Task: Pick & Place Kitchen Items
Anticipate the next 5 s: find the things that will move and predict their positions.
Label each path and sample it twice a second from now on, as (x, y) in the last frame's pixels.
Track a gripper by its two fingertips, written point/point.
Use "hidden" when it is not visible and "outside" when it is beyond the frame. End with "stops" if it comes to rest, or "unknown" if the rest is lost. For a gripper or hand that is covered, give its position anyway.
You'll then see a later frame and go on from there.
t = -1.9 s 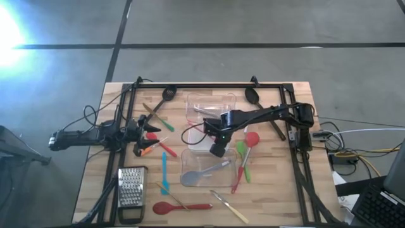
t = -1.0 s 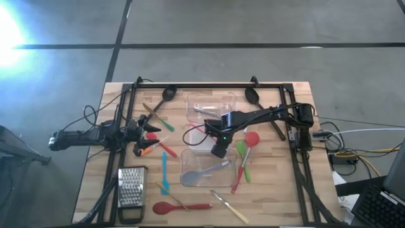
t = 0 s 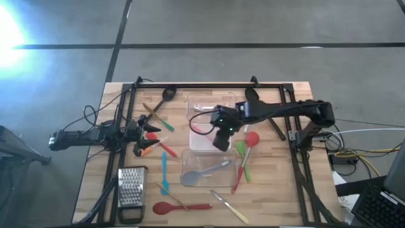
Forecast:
robot's left gripper: (162, 132)/(161, 142) (162, 132)/(161, 142) (162, 132)/(161, 142) (162, 133)/(161, 142) (160, 126)/(157, 135) (157, 119)/(156, 129) (157, 117)/(160, 126) (155, 106)/(160, 116) (155, 105)/(156, 115) (157, 110)/(155, 118) (161, 115)/(159, 122)
robot's right gripper: (216, 139)/(217, 136) (229, 133)/(229, 131) (237, 142)/(237, 141) (243, 156)/(243, 156) (254, 154)/(254, 154) (257, 149)/(257, 149) (265, 140)/(265, 140) (269, 133)/(269, 133) (269, 131)/(269, 131) stops

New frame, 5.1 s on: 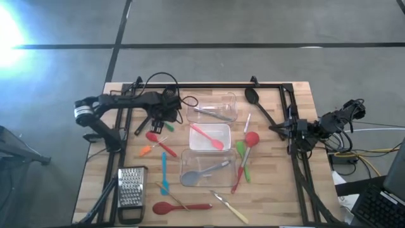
green-handled knife: (159, 118) (159, 118) (159, 118) (156, 116) (151, 112) (158, 87) (170, 86) (189, 86) (208, 86) (216, 92) (218, 100)
robot's left gripper: (162, 114)/(160, 122) (161, 116)/(159, 123) (160, 117)/(158, 123) (160, 117)/(160, 119) (150, 112)/(150, 114) (156, 94)/(156, 95) (172, 85)/(173, 86) (193, 86)/(193, 88) (217, 86)/(217, 88) (227, 88)/(227, 89) (226, 103)/(224, 104)
robot's right gripper: (268, 129)/(268, 128) (268, 129)/(268, 128) (268, 129)/(268, 129) (267, 130)/(267, 130) (267, 130)/(267, 130) (267, 130)/(267, 130) (268, 126)/(268, 126) (268, 126)/(268, 126) (268, 126)/(268, 126) (268, 124)/(268, 124) (254, 121)/(256, 115)

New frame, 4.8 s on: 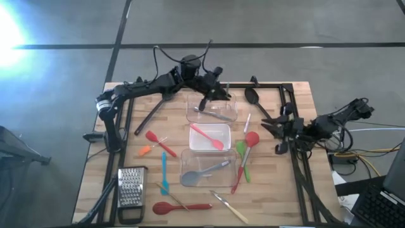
green-handled knife: (220, 97) (216, 105) (208, 113) (207, 114) stops
robot's left gripper: (229, 97)/(229, 99) (219, 110)/(218, 111) (210, 117)/(209, 118) (208, 119)/(207, 120) (208, 120)/(206, 120) (208, 120)/(206, 120) (208, 119)/(206, 120) (209, 115)/(207, 116) stops
robot's right gripper: (260, 124)/(261, 121) (243, 123)/(244, 115) (226, 122)/(226, 115) (212, 115)/(211, 107) (207, 114)/(206, 108) (211, 110)/(209, 105) (213, 111)/(211, 106) (206, 112)/(204, 106) (209, 104)/(209, 98) (202, 104)/(201, 97) (199, 104)/(199, 103)

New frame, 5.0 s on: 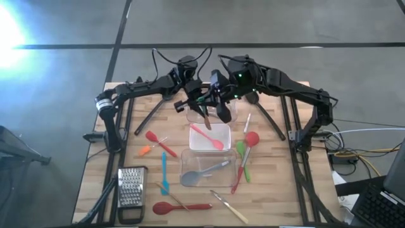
green-handled knife: (204, 113) (216, 106) (228, 100) (224, 102) (216, 106) (215, 109) (215, 111) (214, 114) stops
robot's left gripper: (207, 115)/(205, 116) (214, 106)/(207, 110) (202, 88)/(199, 96) (178, 84)/(176, 93) (173, 78)/(172, 88) stops
robot's right gripper: (199, 104)/(199, 103) (211, 99)/(211, 99) (220, 94)/(220, 93) (208, 90)/(208, 90) (203, 96)/(203, 96) (201, 103)/(201, 103) (199, 106)/(199, 105) (199, 107)/(199, 107) stops

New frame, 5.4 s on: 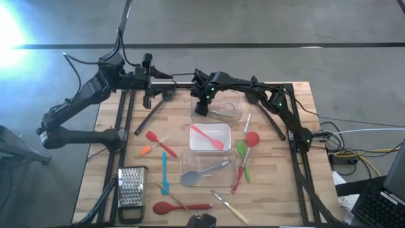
black slotted spoon: (156, 108) (156, 108) (156, 108) (156, 108) (156, 108) (156, 108) (156, 108) (156, 108) (158, 108) (159, 90) (165, 72)
robot's left gripper: (173, 77)/(173, 86) (173, 79)/(173, 88) (172, 86)/(172, 94) (168, 88)/(169, 96) (158, 90)/(162, 95) (152, 91)/(156, 96) (150, 97)/(155, 102) (151, 107)/(155, 111) (153, 111)/(155, 113) (153, 94)/(155, 96) (170, 81)/(170, 84)
robot's right gripper: (197, 111)/(198, 108) (204, 102)/(204, 99) (227, 104)/(227, 102) (243, 113)/(244, 112) (244, 114)/(245, 112) (245, 117)/(245, 115) (244, 116)/(244, 115) (244, 116)/(244, 115) (244, 116)/(244, 115) (244, 116)/(244, 114) (233, 113)/(233, 112)

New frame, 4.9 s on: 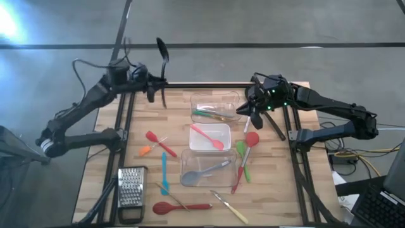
black slotted spoon: (163, 69) (173, 83) (182, 97) (186, 104) (187, 108) (187, 110) (192, 123) (197, 146) (200, 151) (204, 155) (205, 157)
robot's left gripper: (166, 80)/(168, 82) (181, 103)/(179, 106) (193, 113)/(189, 115) (196, 120)/(192, 122) (195, 120)/(191, 123) (195, 121)/(191, 123) (190, 107)/(176, 114) (182, 91)/(169, 99) (178, 80)/(166, 91) (179, 82)/(170, 92) (180, 80)/(172, 90)
robot's right gripper: (236, 113)/(236, 112) (217, 123)/(217, 121) (207, 127)/(205, 122) (199, 126)/(197, 118) (193, 132)/(190, 125) (193, 130)/(193, 130) (205, 137)/(205, 137) (211, 153)/(211, 152) (213, 160)/(212, 160) (214, 156)/(214, 156) (209, 165)/(209, 165)

